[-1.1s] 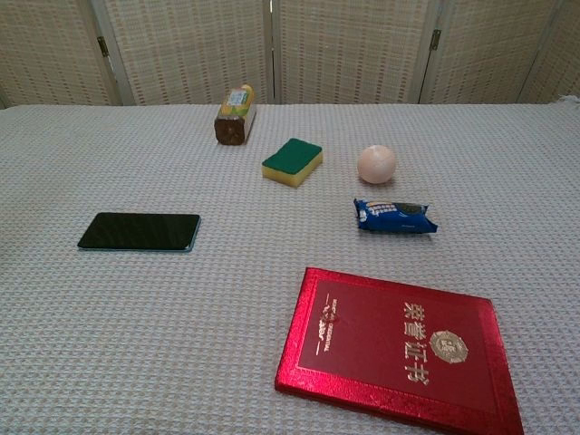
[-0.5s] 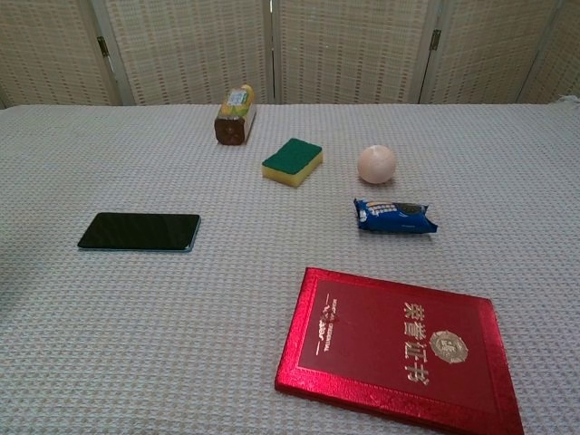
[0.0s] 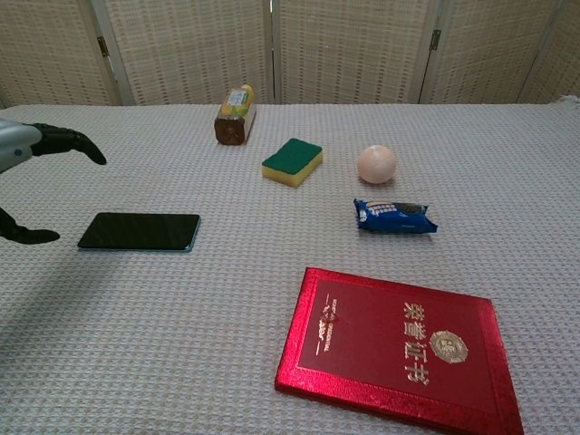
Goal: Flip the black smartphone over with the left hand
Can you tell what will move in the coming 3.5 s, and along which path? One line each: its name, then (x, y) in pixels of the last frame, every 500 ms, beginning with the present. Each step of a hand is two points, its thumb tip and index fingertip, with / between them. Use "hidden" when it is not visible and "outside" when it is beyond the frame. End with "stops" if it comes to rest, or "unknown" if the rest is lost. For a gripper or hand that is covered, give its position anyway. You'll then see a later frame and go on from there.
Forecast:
black smartphone with blue back: (140, 232) (140, 232) (140, 232) (139, 232) (137, 226) (129, 224) (123, 202) (123, 195)
left robot hand: (59, 237)/(104, 163) (128, 263)/(162, 203) (134, 261)/(160, 211) (138, 253)/(159, 215) (136, 244)/(150, 215) (130, 232)/(132, 217) (120, 195)/(125, 183) (103, 159)/(116, 127)

